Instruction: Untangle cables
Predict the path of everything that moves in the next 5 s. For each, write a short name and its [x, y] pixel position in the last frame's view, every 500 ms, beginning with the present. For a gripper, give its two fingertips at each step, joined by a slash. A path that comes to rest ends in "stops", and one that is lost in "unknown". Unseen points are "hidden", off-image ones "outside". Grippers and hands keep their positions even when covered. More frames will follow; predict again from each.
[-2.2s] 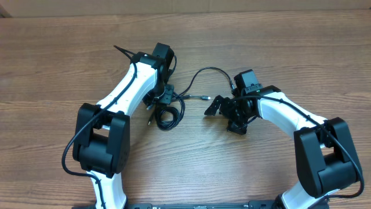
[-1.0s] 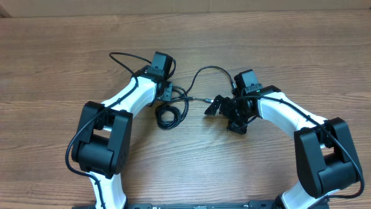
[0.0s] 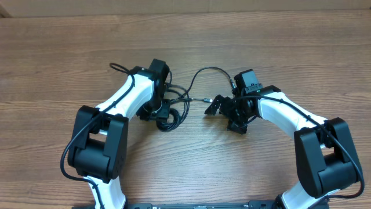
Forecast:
tangled black cables: [179, 105] [168, 78] [167, 83] [173, 99] [180, 107] stops
robot's left gripper: [152, 120]/[163, 120] [148, 94]/[149, 94] [144, 77]/[144, 77] [162, 118]/[162, 118] [158, 117]/[170, 117] [164, 113]/[178, 112] [151, 125]/[172, 119] [161, 130]/[164, 128] [152, 130]/[159, 125] [161, 129]/[168, 125] [163, 129]/[164, 128]
robot's right gripper: [207, 114]/[228, 128] [207, 114]/[228, 127] [207, 114]/[228, 127] [207, 114]/[228, 127] [207, 114]/[228, 127] [208, 114]/[228, 127] [208, 113]/[228, 126] [207, 110]/[226, 123] [184, 120]/[192, 125] [179, 122]/[186, 126] [179, 122]/[186, 126]

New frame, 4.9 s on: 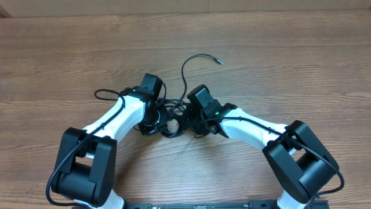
robot's left gripper: [162, 129]/[164, 128] [161, 118]/[161, 118] [161, 120]/[161, 120] [164, 130]/[168, 128] [158, 127]/[169, 123] [157, 135]/[168, 131] [163, 127]/[165, 126] [164, 127]/[169, 124] [168, 129]/[176, 123] [167, 125]/[176, 119] [167, 127]/[174, 123]
robot's right gripper: [179, 122]/[186, 126] [168, 121]/[178, 125] [179, 124]/[184, 128] [182, 122]/[185, 124] [182, 122]/[186, 124] stops

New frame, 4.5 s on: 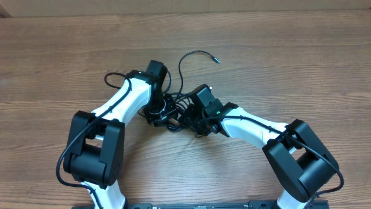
tangled black cables: [178, 103] [176, 102] [175, 101] [173, 98] [173, 96] [169, 97] [160, 97] stops
robot's left gripper: [167, 125]/[176, 119] [167, 127]/[174, 123] [162, 121]/[162, 121] [165, 114]/[165, 114] [164, 112]/[164, 112] [173, 109]/[173, 109] [147, 103]/[147, 103] [126, 120]/[147, 108] [126, 129]/[149, 116] [148, 116]/[156, 111] [149, 116]/[153, 113]
robot's right gripper: [180, 122]/[187, 126] [180, 122]/[187, 126] [178, 119]/[185, 124] [165, 128]/[171, 133] [168, 114]/[173, 118] [180, 113]/[183, 117] [188, 114]/[194, 120] [179, 103]/[186, 106] [169, 109]/[175, 111] [170, 115]/[176, 118] [170, 115]/[176, 118]

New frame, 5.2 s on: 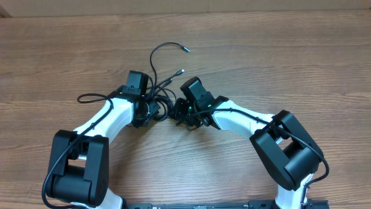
tangled black cables: [159, 96] [159, 95] [159, 97] [159, 98] [155, 93] [155, 92] [156, 95] [150, 93] [146, 91] stops
robot's left gripper: [149, 116]/[153, 112] [152, 113]/[152, 113] [160, 111]/[160, 110] [167, 114]/[167, 113] [163, 104]/[163, 104] [164, 103]/[164, 103] [167, 105]/[167, 105] [153, 94]/[153, 94] [150, 96]/[150, 96] [154, 98]/[154, 97] [159, 99]/[159, 99]
robot's right gripper: [170, 115]/[176, 118] [170, 115]/[176, 118] [166, 117]/[173, 121] [177, 107]/[182, 111] [187, 104]/[194, 109] [174, 107]/[180, 114] [178, 107]/[185, 114] [188, 109]/[196, 115] [164, 108]/[173, 113] [165, 92]/[173, 100] [159, 85]/[166, 94]

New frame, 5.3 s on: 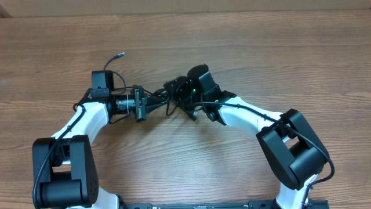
tangled black cables: [154, 91] [160, 94] [157, 103] [156, 105] [156, 105] [156, 105] [157, 107] [158, 108] [158, 93] [158, 79] [157, 83]
robot's left gripper: [168, 101]/[168, 101] [161, 99]/[161, 99] [140, 122]/[140, 122] [129, 109]/[141, 102] [179, 110]/[193, 110] [196, 103]/[200, 104] [170, 115]/[171, 115] [165, 108]/[175, 108] [174, 100]/[174, 100] [172, 74]/[172, 74] [171, 76]/[172, 76]
robot's right gripper: [165, 88]/[173, 97] [193, 103]/[201, 113] [203, 98]/[213, 112] [206, 108]/[206, 108] [253, 107]/[260, 118] [275, 104]/[284, 126] [275, 104]/[284, 126] [274, 103]/[283, 127] [276, 83]/[284, 107] stops

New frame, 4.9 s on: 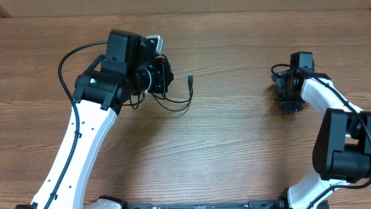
tangled black cables: [157, 81] [159, 88] [161, 94] [164, 98] [165, 101] [163, 102] [165, 100] [165, 101] [164, 101] [164, 104] [168, 108]
robot's left gripper: [171, 76]/[172, 76] [162, 83]/[162, 82] [176, 78]/[176, 77] [177, 84]/[177, 84] [184, 103]/[184, 103] [168, 91]/[168, 91] [170, 85]/[170, 85] [168, 86]/[168, 86] [168, 87]/[168, 87] [161, 88]/[161, 88] [175, 107]/[185, 107]
robot's right gripper: [276, 83]/[284, 107] [271, 82]/[279, 106] [198, 100]/[205, 105] [192, 103]/[193, 104] [204, 105]/[206, 107] [180, 96]/[185, 101] [166, 89]/[168, 94] [177, 90]/[177, 90] [186, 94]/[186, 95] [180, 99]/[187, 106] [202, 107]/[211, 114]

